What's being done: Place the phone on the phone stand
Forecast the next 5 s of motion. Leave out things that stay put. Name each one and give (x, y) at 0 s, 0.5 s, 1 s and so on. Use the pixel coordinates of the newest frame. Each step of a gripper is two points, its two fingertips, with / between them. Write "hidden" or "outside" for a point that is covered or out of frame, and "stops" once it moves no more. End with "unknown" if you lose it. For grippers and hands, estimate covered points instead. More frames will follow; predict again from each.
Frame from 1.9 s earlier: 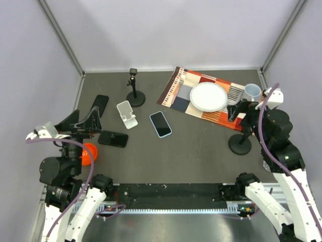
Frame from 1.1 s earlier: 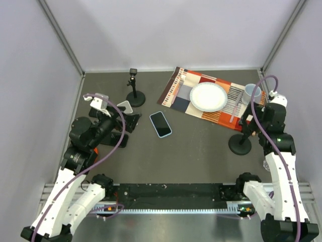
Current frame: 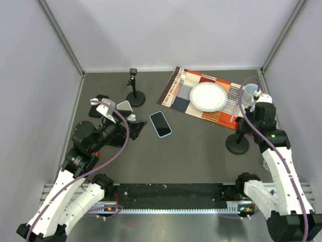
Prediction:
black round-base phone stand: (239, 138) (205, 137) (199, 138) (199, 138) (200, 138) (200, 132) (200, 123) (199, 123) (195, 123) stops
robot's left gripper: (133, 112)/(146, 120) (150, 115)/(158, 121) (175, 125)/(181, 131) (190, 127)/(195, 135) (196, 128)/(200, 133) (198, 122)/(201, 124) (198, 113)/(201, 115) (198, 113)/(201, 115) (165, 102)/(175, 108) (149, 111)/(163, 112) (146, 120)/(162, 118)
robot's right gripper: (242, 122)/(243, 122) (206, 122)/(206, 121) (198, 127)/(200, 123) (205, 130)/(218, 125) (205, 136)/(210, 134) (208, 125)/(209, 124) (208, 115)/(210, 114) (207, 115)/(208, 115) (204, 116)/(205, 115) (202, 121)/(215, 117) (211, 120)/(228, 120)

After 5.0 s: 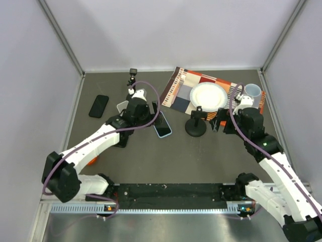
phone in light blue case: (160, 124) (160, 124) (160, 124) (160, 124) (160, 125) (154, 127) (160, 127) (166, 126) (172, 127) (181, 130) (182, 137)
robot's left gripper: (146, 121)/(162, 118) (153, 123)/(168, 118) (152, 128)/(166, 123) (153, 128)/(167, 124) (154, 128)/(166, 124) (147, 129)/(159, 126) (162, 121)/(174, 129) (161, 124)/(173, 133) (160, 124)/(171, 133) (162, 123)/(169, 131) (180, 141)/(180, 144)
robot's right gripper: (211, 121)/(228, 121) (212, 124)/(229, 123) (210, 126)/(227, 124) (210, 128)/(226, 125) (209, 127)/(225, 125) (206, 128)/(221, 123) (181, 107)/(193, 104) (169, 116)/(175, 115) (168, 117)/(169, 117) (184, 121)/(184, 120) (184, 129)/(184, 127)

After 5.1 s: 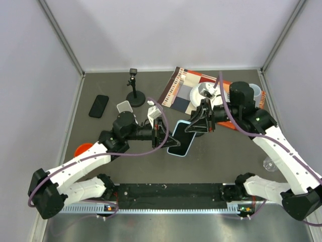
phone in light blue case: (182, 138) (178, 140) (178, 143) (189, 138) (211, 131) (224, 133) (225, 134) (219, 136) (205, 138) (191, 138) (185, 129)
black round-base phone stand: (196, 122) (196, 122) (196, 122) (196, 122) (196, 122) (196, 122) (196, 122) (196, 122) (196, 124) (195, 133) (195, 134)
robot's left gripper: (180, 142)/(180, 143) (177, 144)/(177, 145) (176, 147)/(177, 148) (175, 136)/(178, 144) (174, 116)/(180, 118) (187, 114)/(192, 115) (190, 114)/(194, 115) (192, 113)/(193, 114) (192, 116)/(192, 116) (188, 121)/(188, 121) (189, 122)/(189, 122)
robot's right gripper: (185, 128)/(184, 127) (181, 135)/(181, 122) (180, 136)/(180, 129) (183, 135)/(183, 134) (225, 122)/(226, 122) (232, 125)/(233, 124) (229, 127)/(229, 126) (224, 129)/(225, 128) (207, 131)/(207, 130) (192, 133)/(192, 132) (186, 123)/(186, 122)

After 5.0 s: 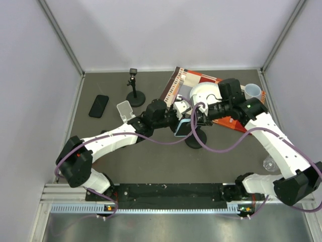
phone in light blue case: (185, 128) (185, 129) (186, 130) (187, 129) (188, 128) (188, 128) (187, 129) (194, 123) (197, 121) (200, 120) (202, 120)
black round-base phone stand: (195, 134) (195, 135) (195, 135) (195, 135) (193, 133) (190, 132) (189, 134) (197, 129) (198, 128) (200, 128) (202, 128)
robot's left gripper: (188, 122)/(188, 122) (188, 122)/(188, 122) (188, 122)/(188, 122) (187, 121)/(187, 121) (183, 120)/(183, 120) (180, 119)/(180, 119) (178, 120)/(178, 120) (174, 121)/(174, 121) (165, 115)/(173, 118) (184, 115)/(189, 120) (195, 114)/(197, 120)
robot's right gripper: (186, 123)/(186, 121) (186, 124)/(186, 123) (187, 126)/(186, 125) (190, 123)/(190, 122) (194, 122)/(194, 121) (194, 118)/(195, 118) (191, 117)/(192, 117) (197, 112)/(198, 112) (199, 116)/(204, 114) (207, 117)/(208, 116) (207, 118)/(207, 118)

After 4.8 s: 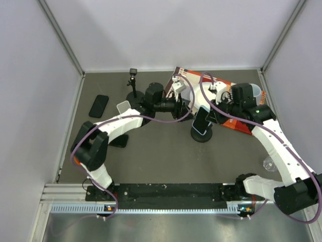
phone in light blue case: (202, 120) (202, 121) (206, 124) (207, 126) (205, 128) (204, 129) (206, 130) (208, 130) (211, 130) (222, 124) (223, 124)
black round-base phone stand: (202, 128) (202, 128) (205, 131) (205, 132) (202, 134) (201, 134) (201, 135) (202, 135) (205, 135) (215, 130) (216, 130)
robot's left gripper: (192, 111)/(196, 117) (197, 114)/(198, 118) (200, 117)/(200, 117) (198, 122)/(199, 129) (195, 114)/(198, 121) (199, 123)/(200, 129) (201, 128)/(201, 131) (202, 129)/(203, 132) (205, 129)/(206, 133) (217, 122)/(218, 125) (214, 118)/(216, 129)
robot's right gripper: (207, 118)/(208, 117) (207, 119)/(207, 118) (206, 119)/(208, 117) (205, 121)/(206, 120) (202, 125)/(204, 119) (206, 123)/(218, 112) (210, 124)/(224, 113) (214, 123)/(230, 112) (217, 122)/(233, 112) (233, 116)/(256, 110) (236, 113)/(259, 109)

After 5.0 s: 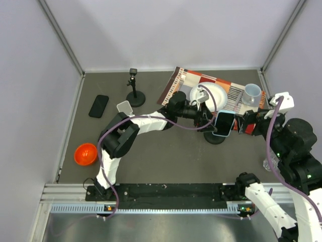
white folding phone stand: (127, 114) (127, 114) (127, 114) (127, 114) (127, 114) (128, 115) (152, 118) (178, 123) (184, 126) (186, 128) (186, 128)
robot's left gripper: (215, 118)/(217, 129) (189, 105)/(193, 117) (130, 107)/(147, 106) (115, 102)/(130, 96) (114, 108)/(129, 101) (120, 113)/(129, 109) (143, 113)/(154, 112) (173, 116)/(185, 116) (176, 123)/(188, 122) (179, 122)/(190, 121) (178, 120)/(195, 119)
robot's right gripper: (236, 113)/(259, 109) (223, 115)/(242, 110) (186, 129)/(202, 119) (192, 146)/(206, 136) (201, 143)/(215, 134) (201, 144)/(215, 134) (207, 141)/(223, 133) (226, 132)/(244, 127) stops

